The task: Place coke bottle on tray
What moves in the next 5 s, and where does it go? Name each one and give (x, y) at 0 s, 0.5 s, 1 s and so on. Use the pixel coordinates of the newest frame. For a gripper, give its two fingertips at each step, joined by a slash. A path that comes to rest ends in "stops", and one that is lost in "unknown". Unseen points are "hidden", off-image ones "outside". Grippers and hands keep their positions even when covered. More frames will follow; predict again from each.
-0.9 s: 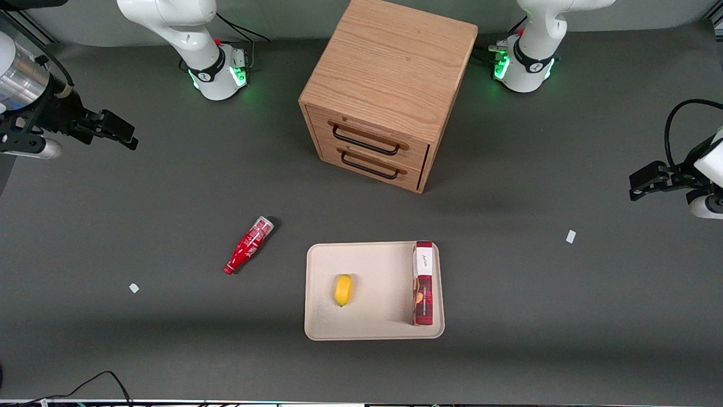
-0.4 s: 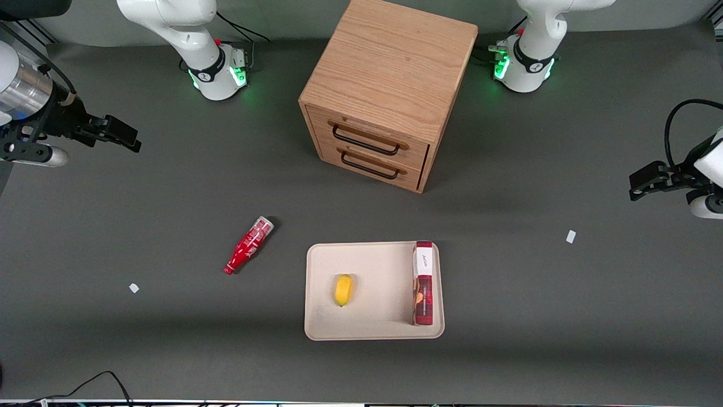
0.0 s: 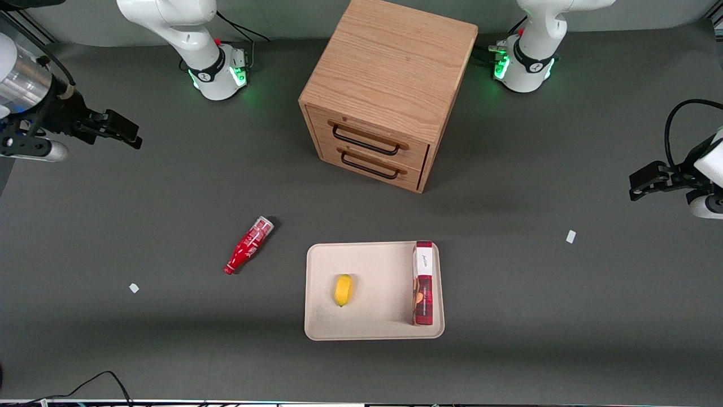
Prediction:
red coke bottle: (250, 244) (250, 244) (250, 244) (250, 244) (250, 244) (248, 245) (216, 246) (232, 256) (298, 281) (318, 286) (320, 288)
gripper: (97, 141)/(139, 145) (156, 187)/(190, 204) (221, 228)/(245, 249) (238, 231)/(260, 249) (245, 235)/(264, 250) (247, 240)/(260, 249) (208, 239)/(226, 246) (223, 247)/(244, 251) (298, 276)/(315, 280) (319, 280)/(334, 283) (312, 283)/(327, 287)

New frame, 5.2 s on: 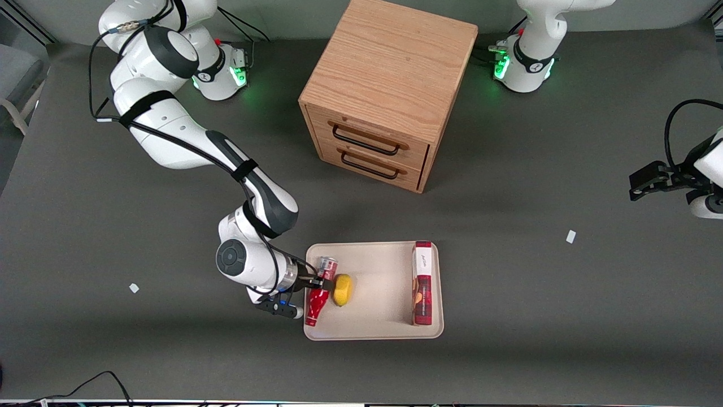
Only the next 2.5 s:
gripper: (310, 283)/(331, 287) (305, 282)/(332, 288) (275, 275)/(306, 281) (158, 189)/(200, 200) (64, 110)/(107, 122) (80, 102)/(121, 114)

